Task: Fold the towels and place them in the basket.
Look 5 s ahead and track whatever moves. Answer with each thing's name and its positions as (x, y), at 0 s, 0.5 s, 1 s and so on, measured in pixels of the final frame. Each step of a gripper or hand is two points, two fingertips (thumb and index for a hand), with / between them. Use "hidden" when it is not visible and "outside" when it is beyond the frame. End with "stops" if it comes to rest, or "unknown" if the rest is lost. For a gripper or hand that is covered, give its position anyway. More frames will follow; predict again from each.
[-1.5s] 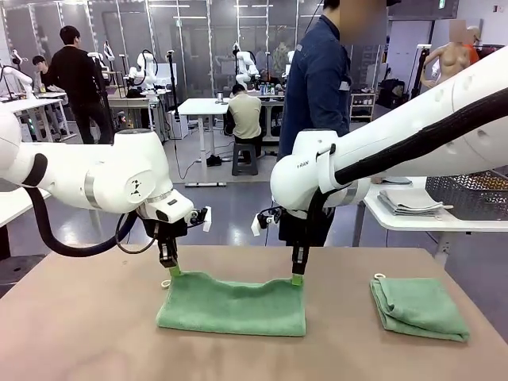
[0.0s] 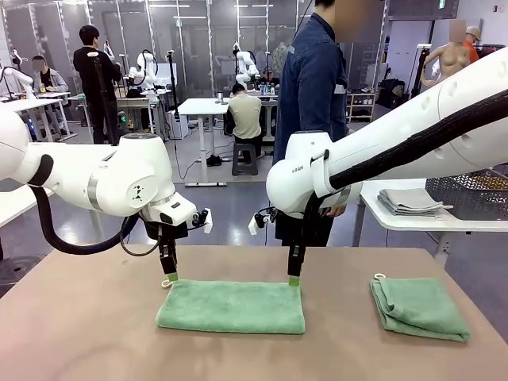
hand on the left: (343, 211)/(335, 217) outside outside outside outside (378, 170)/(381, 176) outside (376, 169)/(378, 177) (375, 169)/(377, 177) outside outside
robot's left gripper: (174, 279)/(175, 264) (165, 274)/(162, 252) (136, 283)/(125, 257) (120, 284)/(108, 251) stops
robot's right gripper: (297, 271)/(293, 285) (310, 268)/(293, 286) (318, 283)/(284, 290) (317, 296)/(281, 297) (317, 297)/(282, 297) (319, 300)/(284, 297) (315, 305)/(280, 300) (313, 308)/(279, 304) (294, 311)/(293, 311) (296, 309)/(288, 308) (294, 307)/(293, 307)

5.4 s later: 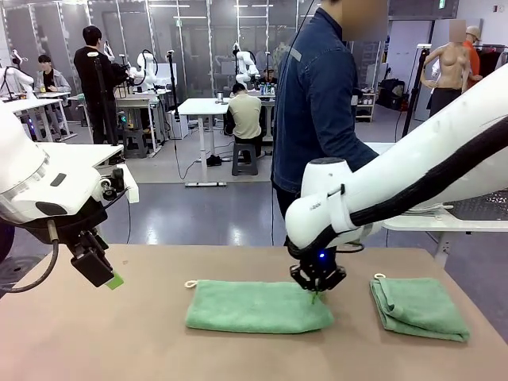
green towel with loop: (259, 307) (295, 303) (284, 302) (268, 304) (264, 306) stops
dark perforated plastic basket: (473, 193) (473, 193) (473, 193) (473, 193) (473, 193) (471, 192) (454, 183) (427, 166) (402, 161) (398, 160) (398, 160)
hand on the left: outside (425, 203)/(421, 211) (402, 209)/(393, 215) (338, 219)/(332, 223) (321, 210)/(314, 216) (327, 216)/(321, 222) (339, 237)/(332, 243) (355, 228)/(348, 233) (347, 208)/(341, 214) (350, 202)/(344, 209) (382, 198)/(376, 203)
robot's right gripper: (315, 301)/(313, 301) (345, 276)/(343, 276) (309, 267)/(307, 267) (268, 276)/(266, 276) (245, 287)/(241, 287) (259, 285)/(224, 283) (260, 280)/(224, 278) (261, 279)/(225, 277) (261, 279)/(225, 277) (260, 280)/(225, 278) (270, 276)/(233, 272)

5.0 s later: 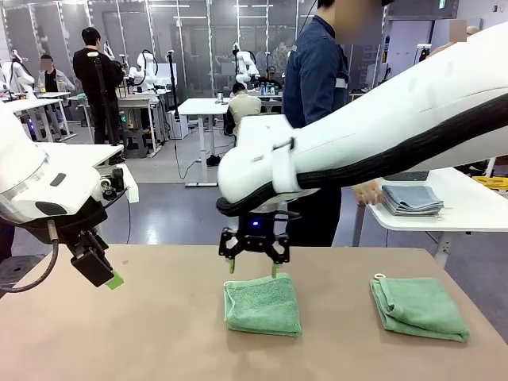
green towel with loop: (263, 306) (263, 306) (263, 306) (263, 306) (263, 306) (256, 306) (253, 305) (251, 305) (252, 305) (283, 299) (336, 284)
folded light gray towels: (410, 205) (410, 205) (410, 205) (406, 204) (398, 200) (391, 190) hidden hidden hidden hidden hidden
folded blue-gray towels: (410, 198) (410, 198) (410, 198) (405, 195) (397, 191) (391, 184) hidden (412, 132) (398, 141) hidden hidden
hand on the left: (382, 198)/(376, 203) (417, 198)/(411, 208) outside (408, 192)/(407, 201) (404, 193)/(405, 204) (400, 185)/(398, 194) (409, 141)/(414, 147) (427, 121)/(425, 131) (414, 128)/(412, 137) (402, 147)/(403, 156) (401, 155)/(403, 163)
robot's right gripper: (270, 276)/(233, 272) (305, 289)/(268, 273) (309, 301)/(279, 280) (300, 310)/(274, 289) (290, 312)/(271, 296) (278, 307)/(272, 302) (275, 305)/(272, 303) (273, 305)/(271, 303) (273, 304)/(271, 303) (295, 291)/(293, 290) (347, 267)/(345, 266)

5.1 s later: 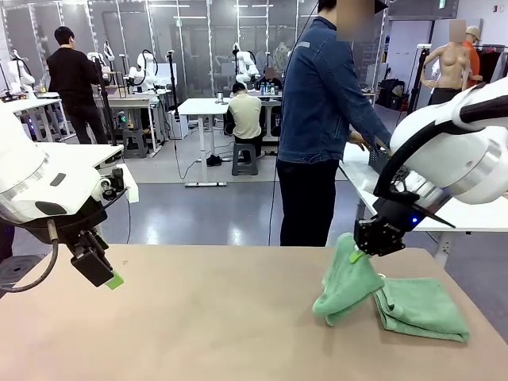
green towel with loop: (348, 281) (374, 281) (401, 282) (420, 294) (424, 298) (425, 304) (425, 311) (425, 315) stops
hand on the left: (402, 156)/(404, 164) (350, 187)/(346, 194) (298, 218)/(288, 224) (329, 216)/(320, 223) (312, 213)/(304, 221) (310, 211)/(302, 219) (315, 209)/(308, 217) (287, 211)/(282, 217) (236, 216)/(232, 223) (209, 220)/(205, 227) (214, 226)/(210, 233)
hand on the right: (364, 150)/(373, 146) (368, 142)/(376, 140) (371, 135)/(379, 134) (344, 171)/(344, 175) outside outside outside (333, 197)/(330, 204) (312, 203)/(312, 210) (299, 209)/(301, 216) (322, 219)/(325, 226)
robot's left gripper: (118, 284)/(106, 250) (118, 284)/(106, 250) (118, 284)/(106, 250) (118, 284)/(106, 250) (118, 284)/(106, 250) (118, 284)/(106, 250) (118, 284)/(106, 250) (118, 284)/(106, 250) (118, 284)/(106, 250) (117, 281)/(105, 247) (93, 216)/(72, 182)
robot's right gripper: (353, 263)/(351, 262) (380, 250)/(378, 249) (410, 260)/(408, 259) (437, 285)/(435, 285) (464, 295)/(440, 288) (464, 279)/(434, 273) (463, 254)/(426, 255) (466, 256)/(429, 256) (465, 256)/(428, 256) (469, 247)/(432, 252) (487, 172)/(450, 189)

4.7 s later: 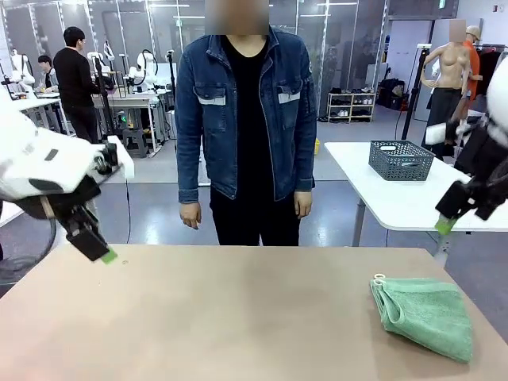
green towel with loop: (425, 315) (425, 315) (425, 315) (424, 313) (418, 299) (397, 268) (364, 195) (376, 150) (405, 134) (403, 154) (403, 155)
green towel with loop: (418, 309) (418, 309) (418, 309) (418, 309) (416, 306) (396, 277) (363, 202) (377, 155) (406, 141) (402, 161) (402, 162)
hand on the left: (200, 221)/(196, 229) (223, 228)/(219, 236) (237, 230)/(233, 239) (230, 226)/(227, 234) (231, 227)/(228, 235) (226, 230)/(223, 239) (221, 241)/(217, 248) (271, 239)/(266, 246) (300, 219)/(293, 224) (328, 204)/(320, 211) (348, 206)/(336, 212)
hand on the right: (297, 212)/(299, 219) (338, 224)/(342, 231) (401, 246)/(407, 255) (451, 296)/(468, 308) (432, 285)/(453, 295) (400, 255)/(418, 258) (363, 182)/(371, 181) (373, 138)/(365, 141) (399, 125)/(392, 132) (388, 152)/(394, 151) (361, 145)/(368, 142)
robot's left gripper: (112, 258)/(96, 224) (79, 198)/(54, 164) (41, 171)/(9, 138) (38, 164)/(5, 130) stops
robot's right gripper: (478, 218)/(441, 229) (488, 147)/(451, 166) (480, 126)/(438, 148) (475, 153)/(434, 171) stops

